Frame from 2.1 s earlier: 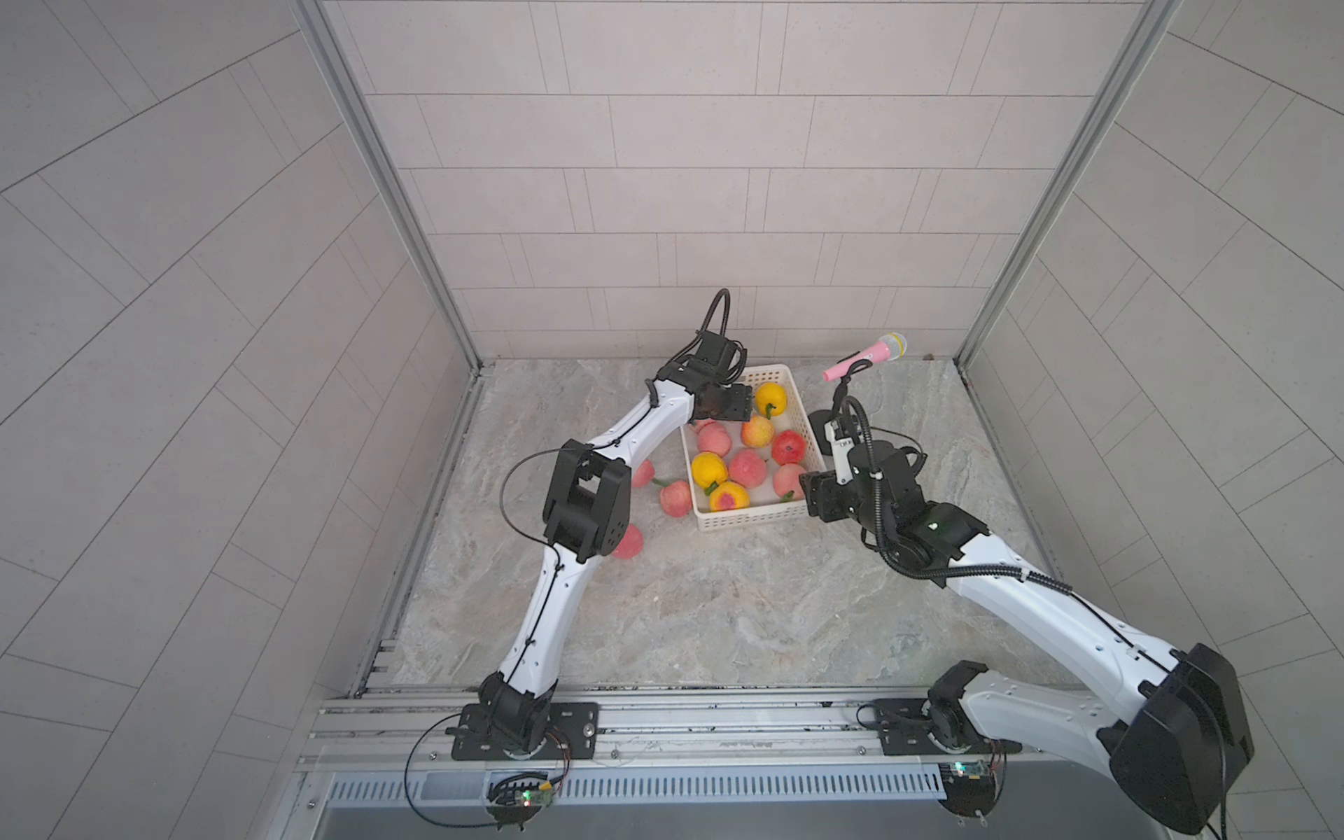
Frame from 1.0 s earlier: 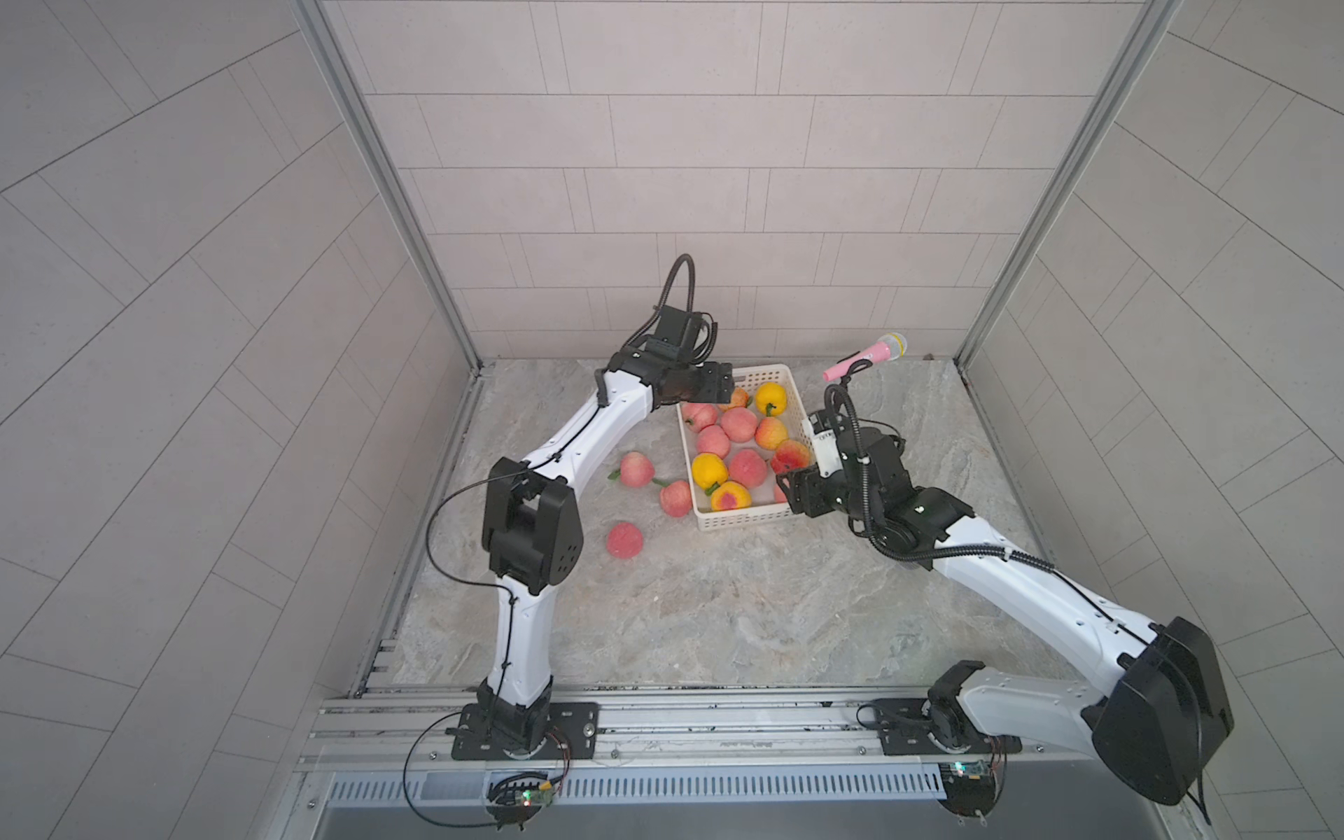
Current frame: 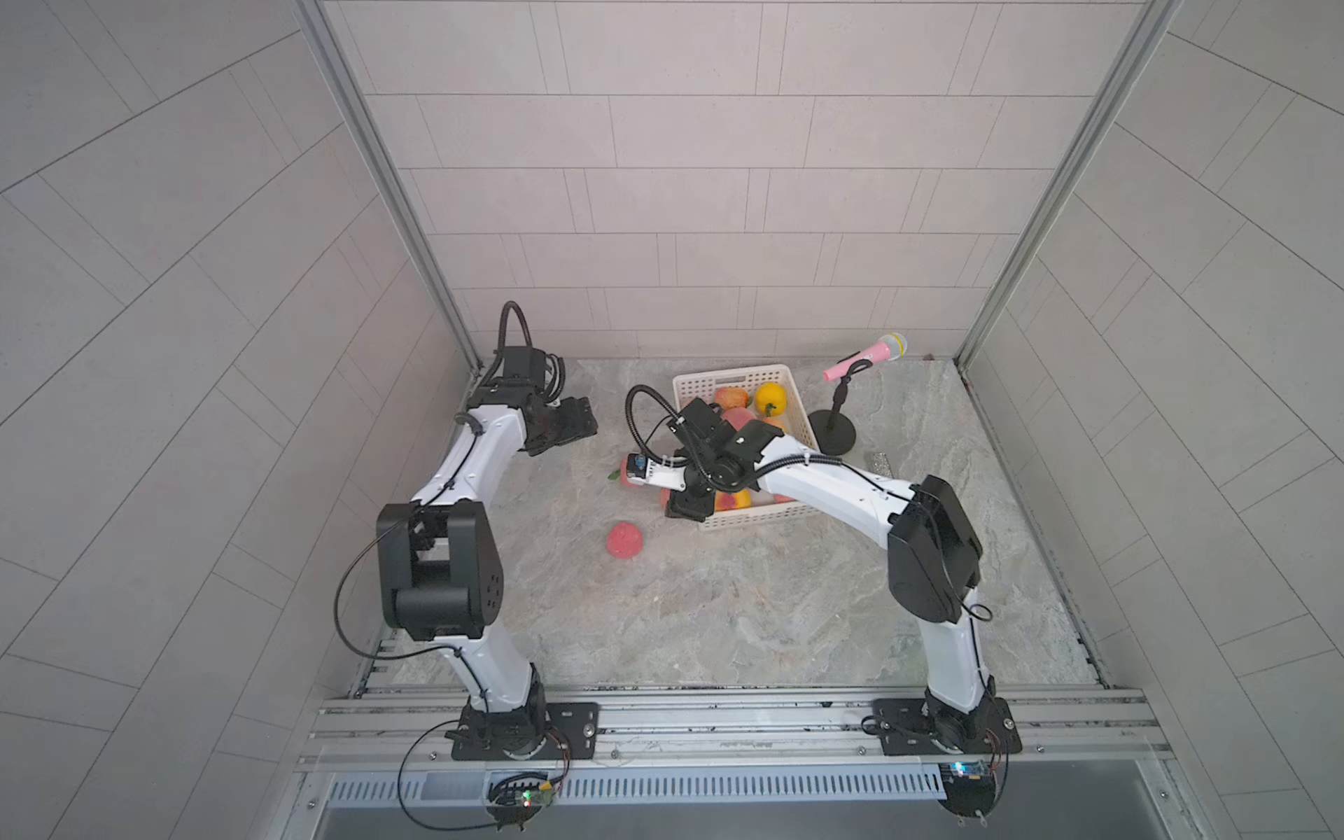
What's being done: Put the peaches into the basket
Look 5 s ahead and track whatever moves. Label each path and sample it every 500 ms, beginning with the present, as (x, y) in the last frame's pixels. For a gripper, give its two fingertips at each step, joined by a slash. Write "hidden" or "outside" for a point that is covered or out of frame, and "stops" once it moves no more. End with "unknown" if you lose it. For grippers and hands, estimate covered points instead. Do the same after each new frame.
pink peach: (676, 498) hidden hidden hidden hidden hidden hidden hidden hidden (764, 496) (764, 496)
left gripper: (586, 399)/(596, 430) (566, 399)/(577, 430) (559, 399)/(569, 430) (561, 399)/(571, 430) (561, 399)/(573, 430) (561, 398)/(574, 429) (561, 397)/(575, 427) (561, 397)/(575, 426) (561, 397)/(576, 426) (565, 399)/(580, 428) (582, 412)/(595, 443)
right gripper: (701, 519)/(668, 512) (697, 517)/(660, 515) (694, 517)/(657, 517) (688, 508)/(652, 508) (689, 506)/(654, 503) (725, 504)/(694, 493) (761, 503)/(734, 483) (772, 507)/(747, 485) (771, 511)/(746, 485) (784, 501)/(761, 473) (789, 507)/(766, 478)

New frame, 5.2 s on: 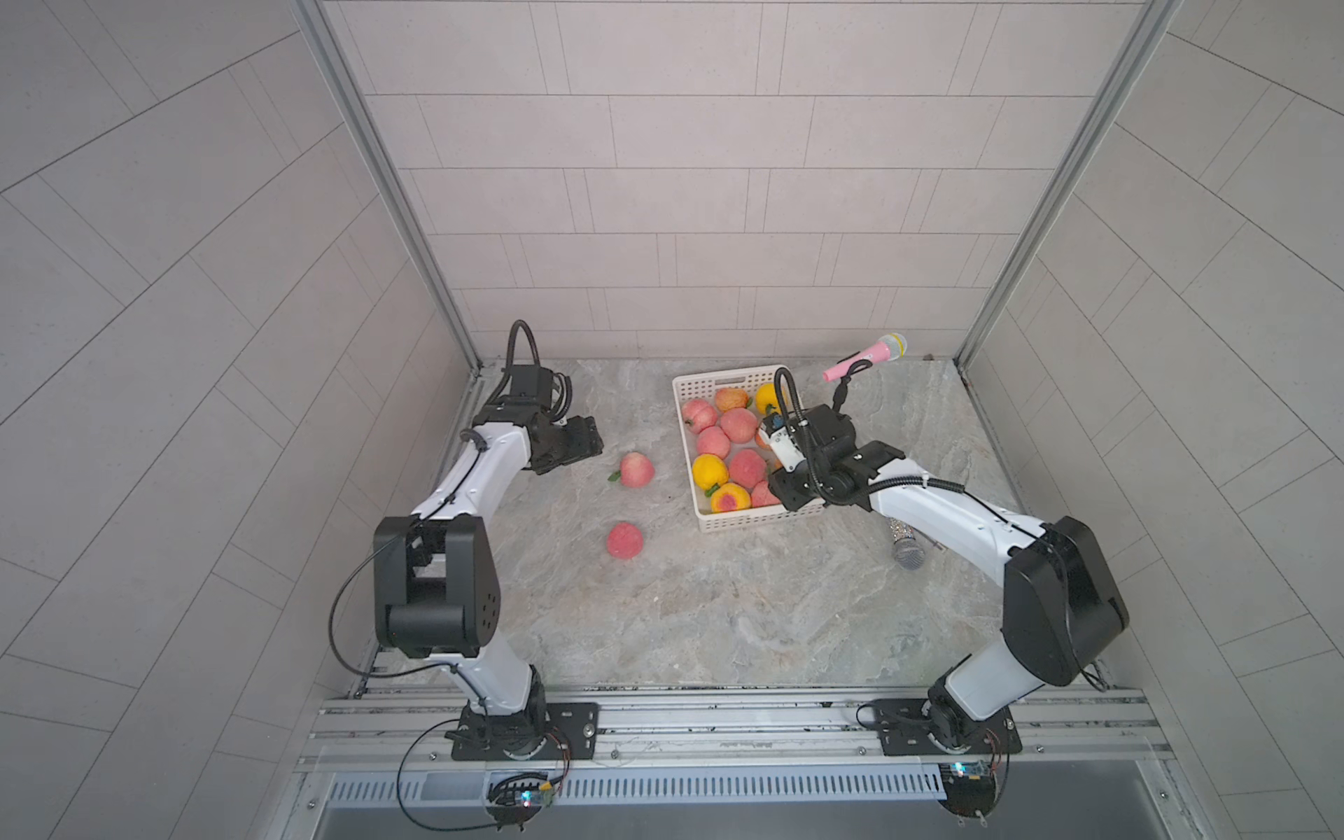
reddish pink peach: (624, 540) (624, 540) (624, 540) (624, 540) hidden hidden hidden hidden (777, 470) stops
left gripper: (590, 418)/(603, 449) (602, 486)/(629, 502) (606, 538)/(646, 541) (606, 540)/(645, 540) (632, 515)/(667, 516) (695, 478)/(728, 481) (746, 456)/(777, 460) (764, 471)/(794, 477) (757, 474)/(792, 482) (736, 458)/(767, 465) (676, 450)/(705, 454)
right gripper: (792, 510)/(769, 481) (789, 507)/(766, 478) (787, 506)/(764, 477) (789, 506)/(765, 476) (798, 506)/(777, 473) (824, 506)/(810, 469) (843, 506)/(835, 466) (846, 506)/(840, 466) (846, 506)/(840, 466) (842, 506)/(833, 466) (827, 509)/(814, 473)

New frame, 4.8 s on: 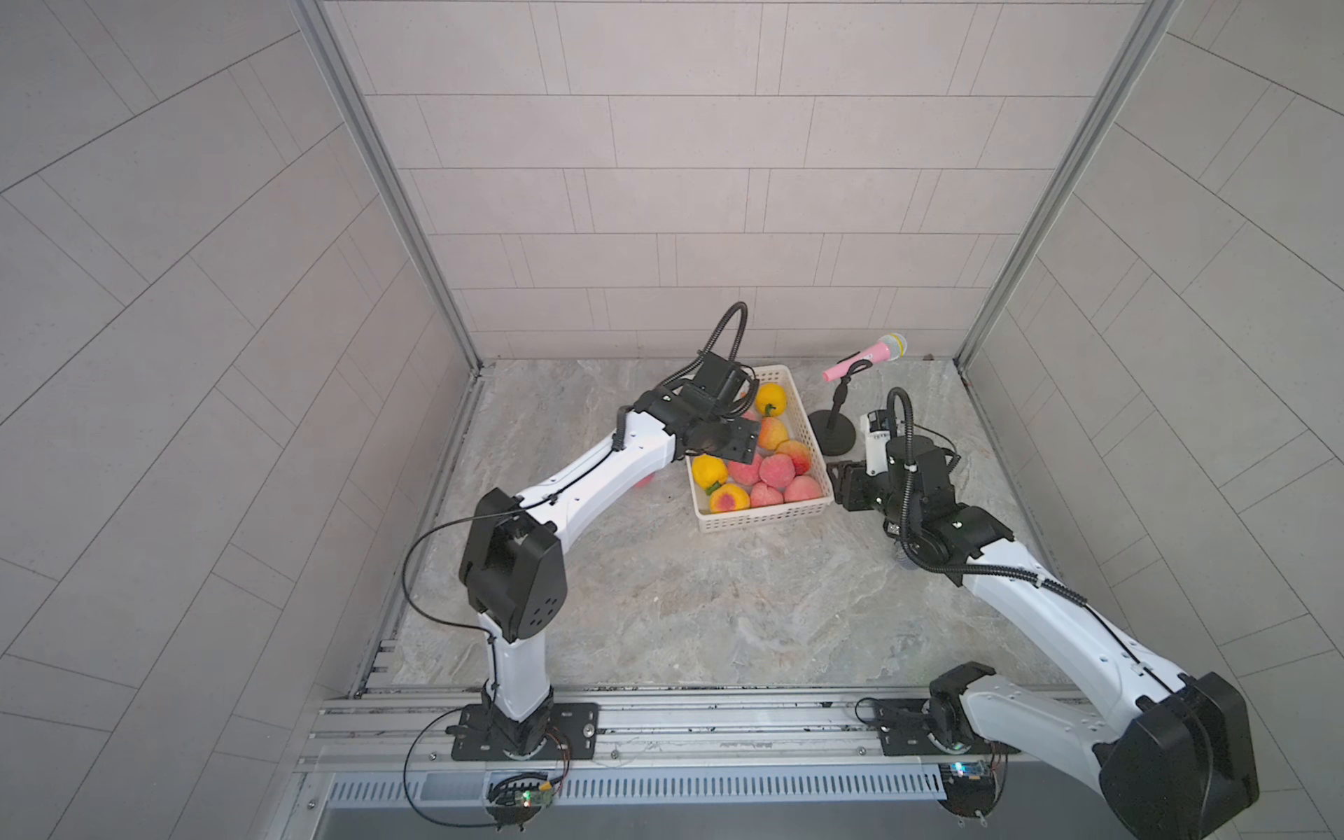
pink peach with green leaf: (634, 468) (634, 468) (634, 468) (634, 470) (638, 470) (640, 464) (685, 436) (718, 416) hidden hidden hidden
left gripper: (725, 449)/(754, 456) (622, 451)/(649, 451) (617, 477)/(666, 464) (616, 477)/(664, 461) (619, 477)/(660, 462) (619, 470)/(659, 457) (669, 438)/(705, 432) (716, 422)/(749, 421) (741, 437)/(773, 439) stops
right gripper: (840, 506)/(830, 466) (813, 512)/(796, 481) (806, 519)/(787, 489) (806, 519)/(787, 489) (806, 519)/(787, 489) (806, 519)/(787, 489) (811, 515)/(794, 485) stops

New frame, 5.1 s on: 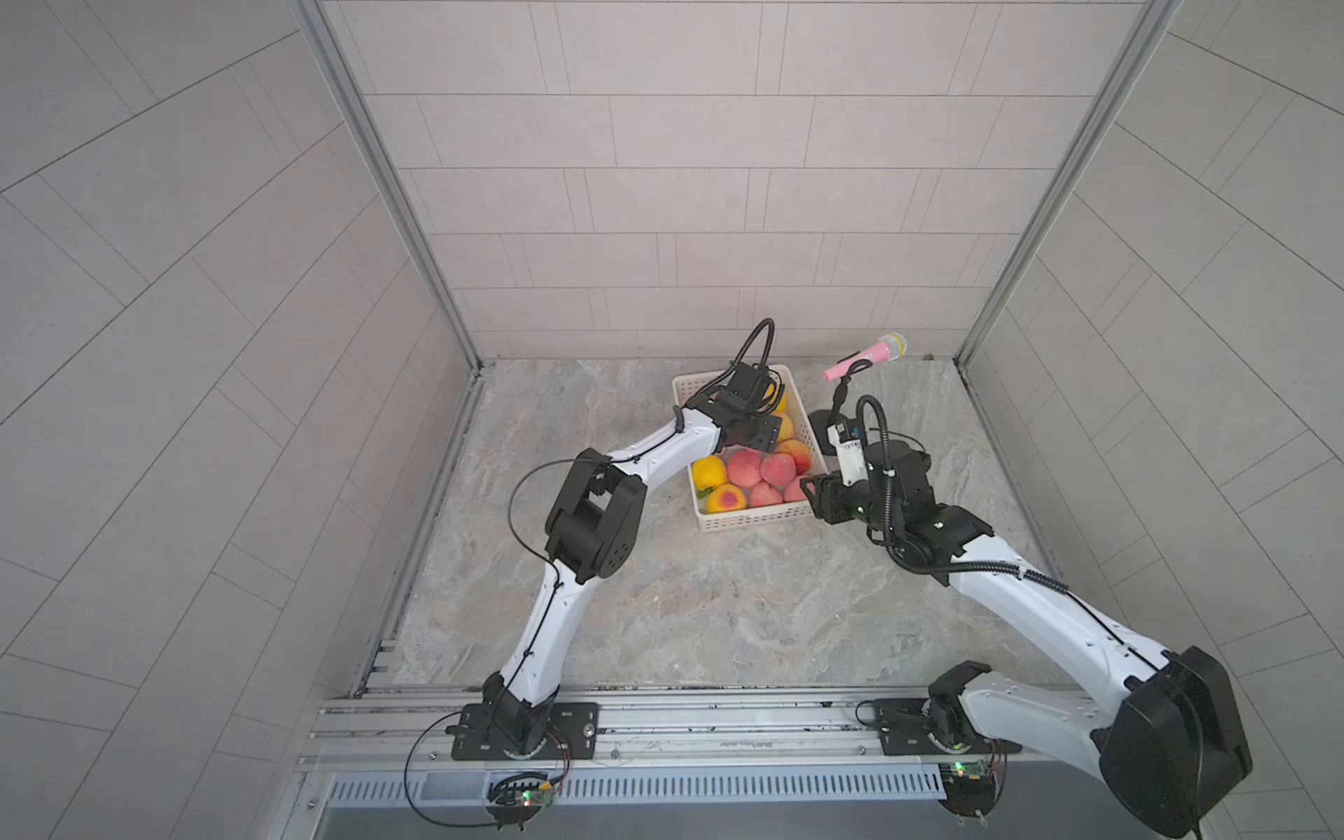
left gripper: (737, 445)/(775, 447) (743, 426)/(775, 428) (729, 437)/(743, 445) (676, 439)/(678, 475) (641, 441)/(649, 476) (614, 440)/(625, 471) (601, 444)/(614, 468) (588, 447)/(603, 464) (575, 458)/(593, 469) (562, 468)/(583, 473) (552, 477)/(575, 477)
right gripper: (817, 512)/(800, 481) (821, 508)/(809, 475) (836, 496)/(827, 466) (869, 475)/(863, 447) (832, 489)/(818, 464) (827, 495)/(817, 469) (864, 505)/(863, 477) (901, 514)/(909, 485) (891, 509)/(898, 479) (881, 504)/(887, 473) (874, 500)/(878, 468)

